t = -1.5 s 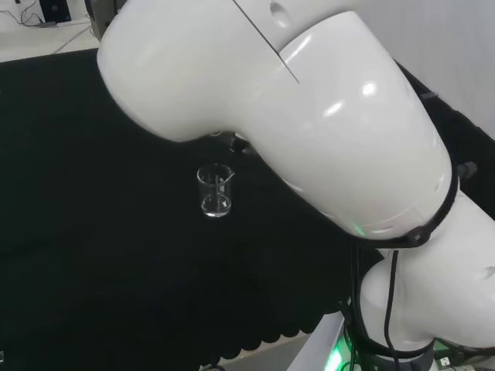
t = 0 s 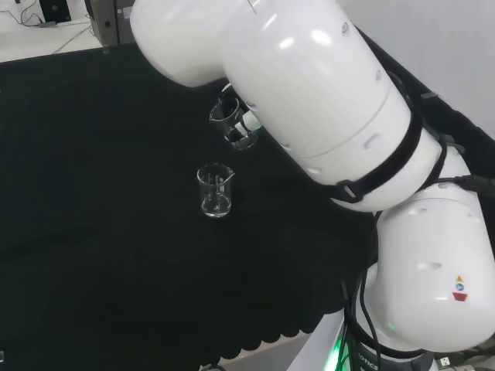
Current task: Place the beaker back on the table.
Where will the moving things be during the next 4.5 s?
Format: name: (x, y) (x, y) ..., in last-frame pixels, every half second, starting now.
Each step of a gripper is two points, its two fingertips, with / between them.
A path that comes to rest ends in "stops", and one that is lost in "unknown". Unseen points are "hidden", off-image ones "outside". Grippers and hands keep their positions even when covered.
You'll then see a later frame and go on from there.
clear glass beaker: (234, 124) (223, 124) (215, 131) (213, 135) (215, 139) (218, 140) (219, 141) (220, 141) hidden hidden
robot gripper: (230, 138)/(225, 109) (219, 136)/(215, 110) (211, 143)/(207, 117) (209, 147)/(205, 120) (211, 150)/(208, 123) (214, 151)/(211, 125) (219, 153)/(212, 124) (225, 147)/(213, 113) (236, 135)/(220, 102) (249, 122)/(230, 91)

